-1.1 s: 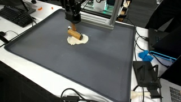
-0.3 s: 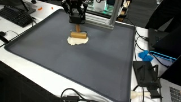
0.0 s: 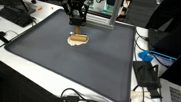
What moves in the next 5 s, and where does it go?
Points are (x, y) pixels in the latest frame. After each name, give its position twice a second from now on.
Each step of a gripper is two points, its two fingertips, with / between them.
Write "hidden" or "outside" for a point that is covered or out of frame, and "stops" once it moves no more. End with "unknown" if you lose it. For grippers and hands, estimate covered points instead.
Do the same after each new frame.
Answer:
wooden roller with handle: (78, 36) (78, 38) (79, 40) (78, 38) (79, 20) (87, 14) (96, 7) (100, 6) (102, 4) (104, 5) (105, 5)
gripper: (74, 22)/(81, 23) (74, 24)/(81, 25) (74, 25)/(82, 26) (73, 20)/(81, 21) outside/(81, 1) outside outside outside outside outside outside

